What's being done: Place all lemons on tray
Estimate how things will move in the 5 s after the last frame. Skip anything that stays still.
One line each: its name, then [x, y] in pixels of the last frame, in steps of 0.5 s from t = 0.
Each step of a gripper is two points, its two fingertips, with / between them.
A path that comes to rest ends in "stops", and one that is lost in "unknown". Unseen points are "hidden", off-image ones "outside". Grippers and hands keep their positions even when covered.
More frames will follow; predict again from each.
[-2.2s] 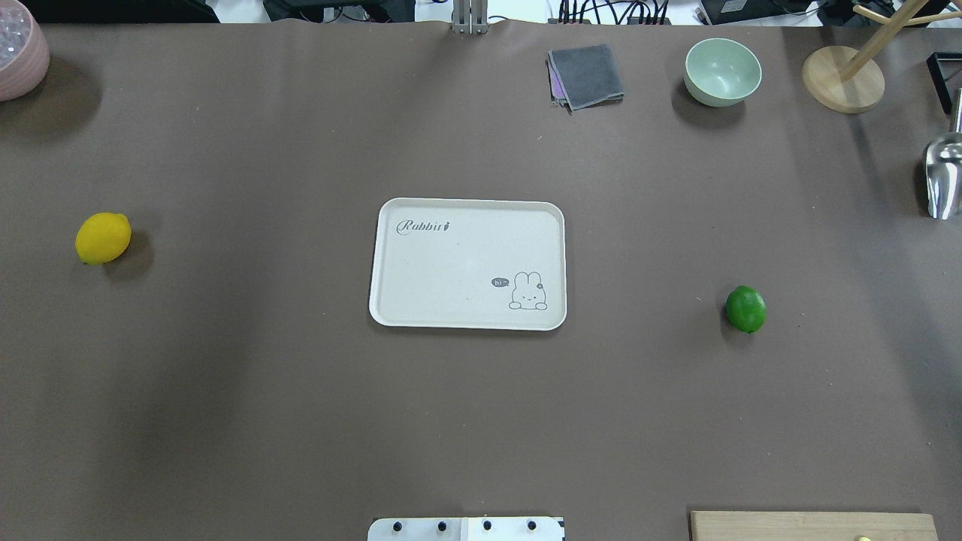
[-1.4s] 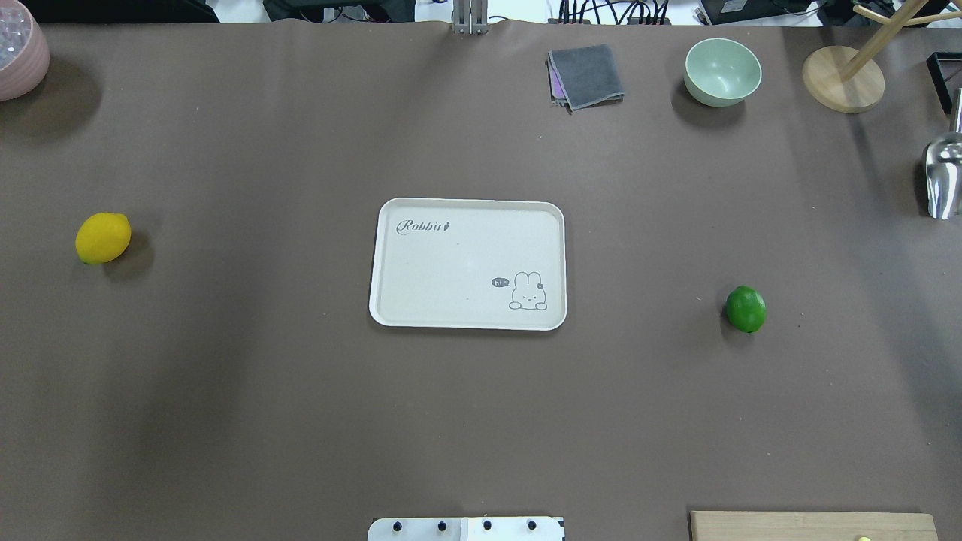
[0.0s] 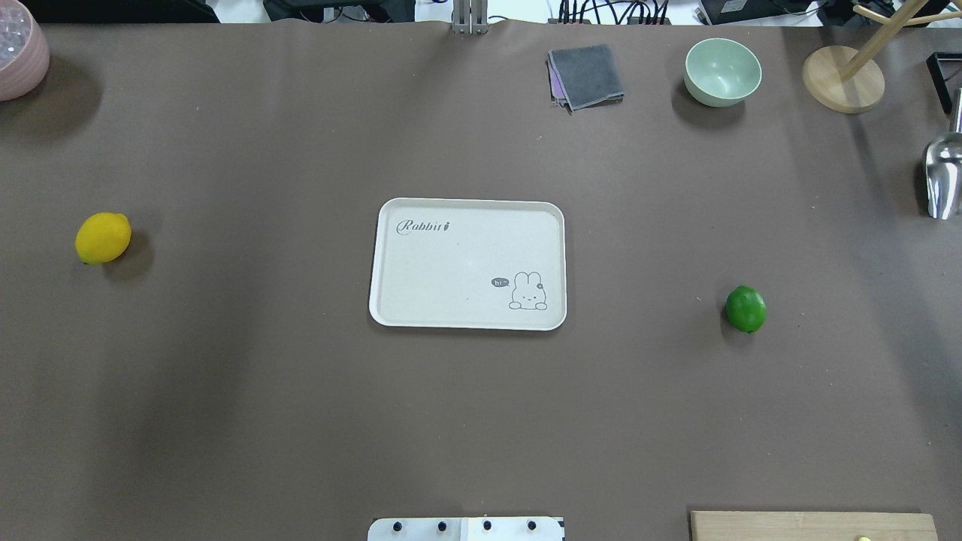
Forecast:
robot's left gripper: outside outside outside outside outside outside outside outside outside/[44, 154] [4, 146]/[57, 159] [20, 141]/[69, 154]
robot's right gripper: outside outside outside outside [926, 189]/outside [863, 200]/[915, 197] [821, 213]/[872, 216] [769, 235]/[821, 237] [737, 261]/[789, 261] [715, 298]/[766, 293] [713, 308]/[763, 303]

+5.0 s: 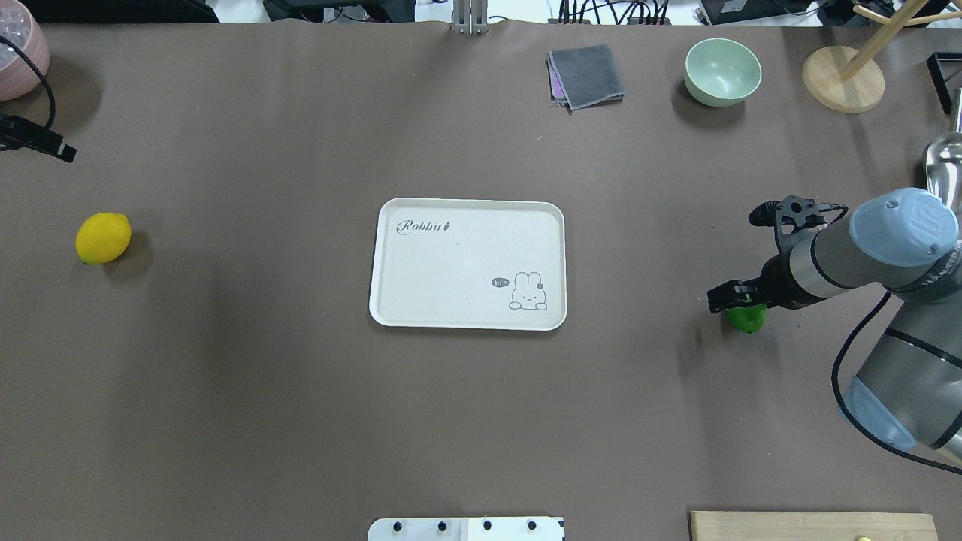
yellow lemon: [102, 237] [102, 237] [102, 237] [102, 237] [102, 237] [99, 240] [96, 243] [129, 238] [241, 201] [323, 206] [372, 225]
green lime: [746, 310] [736, 295] [727, 281] [698, 262] [669, 253] [660, 250] [654, 248] [638, 246] [598, 249] [566, 248] [536, 256]
robot's left gripper: [19, 142]/[68, 155] [26, 140]/[74, 153] [44, 148]/[91, 164] [69, 169]/[113, 187] [78, 198]/[120, 217] [78, 222]/[119, 242] [84, 246]/[113, 259] [143, 220]/[173, 224] [238, 193]/[272, 187] [325, 211]/[361, 203] [356, 225]/[392, 217]
robot's right gripper: [713, 308]/[763, 302] [722, 303]/[752, 300] [722, 279]/[752, 278] [679, 252]/[709, 254] [650, 244]/[681, 247] [638, 241]/[669, 244] [634, 237]/[665, 240] [610, 239]/[642, 243] [580, 235]/[611, 239] [543, 240]/[574, 244] [520, 249]/[551, 251]

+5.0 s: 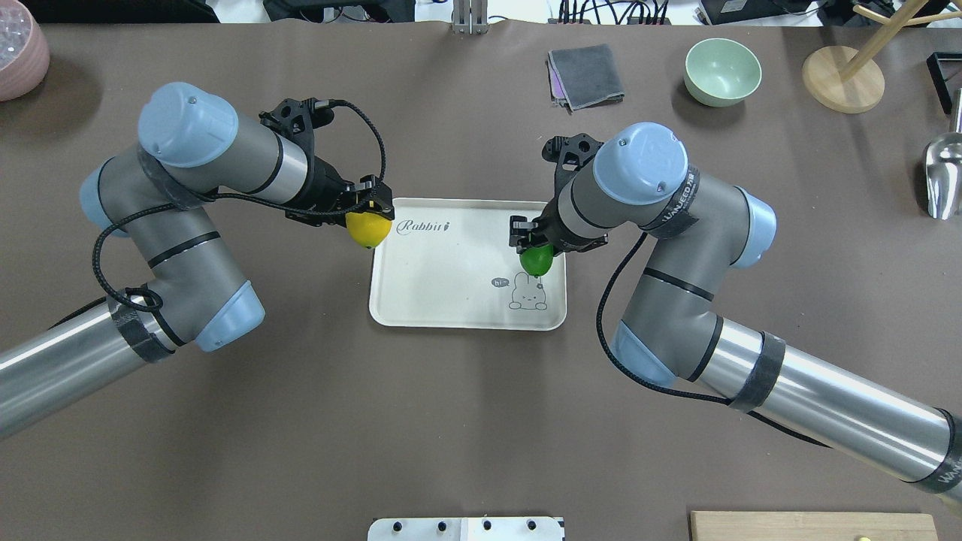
yellow lemon: [368, 222] [406, 251] [427, 275] [427, 269] [420, 249] stops
robot's left gripper: [353, 223]/[390, 216] [390, 248]/[427, 240] [409, 276]/[447, 270] [414, 273]/[451, 267] [399, 248]/[435, 243] [387, 239]/[438, 231] [305, 197]/[359, 202] [196, 158]/[251, 161] [55, 152]/[106, 166] outside outside
robot's right gripper: [522, 249]/[553, 251] [511, 256]/[542, 258] [494, 241]/[548, 247] [500, 222]/[554, 231] [515, 216]/[570, 225] [553, 198]/[608, 208] [670, 162]/[722, 163] [769, 149]/[817, 141] [862, 133]/[913, 125] [951, 159]/outside outside

